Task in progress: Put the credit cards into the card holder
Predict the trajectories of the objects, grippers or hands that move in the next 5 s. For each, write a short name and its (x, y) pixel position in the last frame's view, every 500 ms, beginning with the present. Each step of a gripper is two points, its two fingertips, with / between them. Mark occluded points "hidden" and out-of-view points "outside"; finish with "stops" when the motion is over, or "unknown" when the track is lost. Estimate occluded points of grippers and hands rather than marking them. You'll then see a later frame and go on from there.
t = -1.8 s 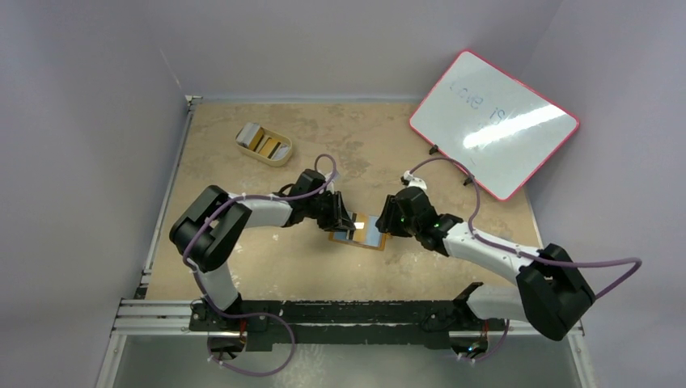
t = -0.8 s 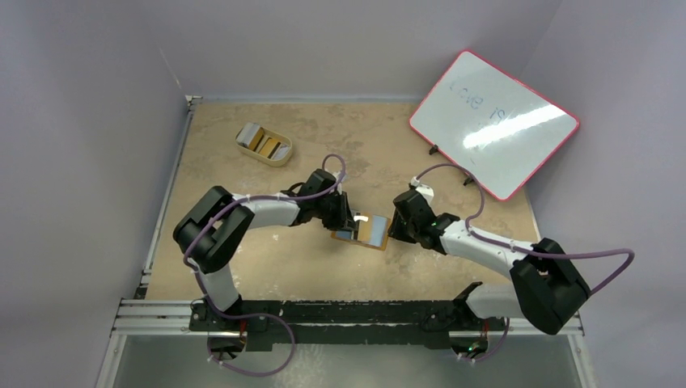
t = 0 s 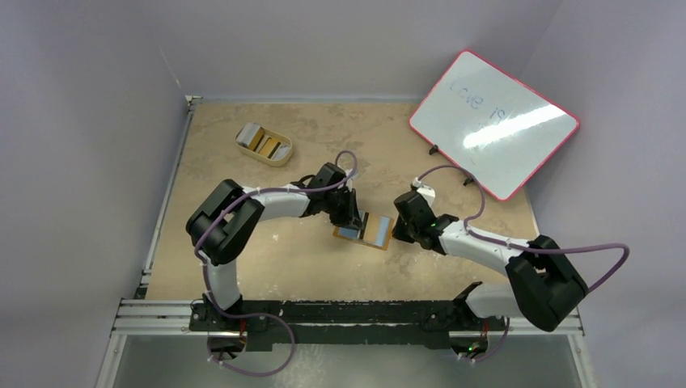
robot's left gripper: (362, 228)/(363, 228) (360, 225)/(366, 224) (363, 224)/(369, 223) (359, 227)/(369, 227) (326, 207)/(327, 207) (321, 220)/(322, 220) (336, 223)/(338, 222) (368, 226)/(369, 225) (363, 227)/(364, 227) stops
robot's right gripper: (394, 231)/(396, 232) (390, 229)/(392, 229) (388, 228)/(389, 229) (387, 227)/(388, 227) (386, 227)/(388, 227) (384, 226)/(386, 227) (386, 226)/(387, 227) (383, 226)/(385, 226) (384, 226)/(388, 227) (384, 227)/(386, 227) (375, 226)/(376, 226)

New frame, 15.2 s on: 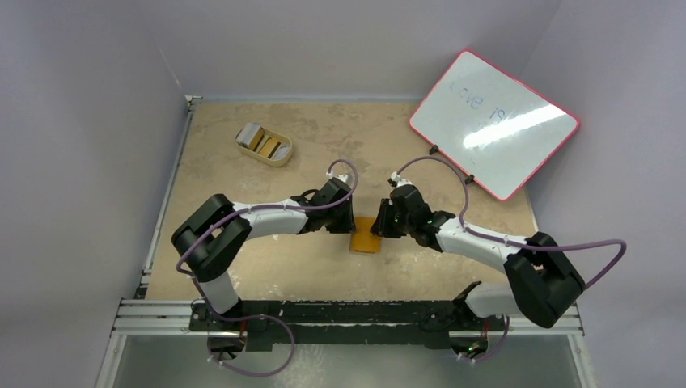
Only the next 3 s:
robot's left gripper: (353, 230)/(356, 230) (353, 230)/(356, 230) (353, 230)/(356, 230) (352, 230)/(355, 230) (350, 229)/(353, 229) (338, 210)/(348, 208) (304, 180)/(324, 178)
robot's right gripper: (371, 229)/(375, 229) (370, 232)/(373, 232) (370, 232)/(371, 232) (368, 230)/(369, 230) (366, 231)/(366, 231) (365, 224)/(372, 223) (371, 199)/(399, 200)

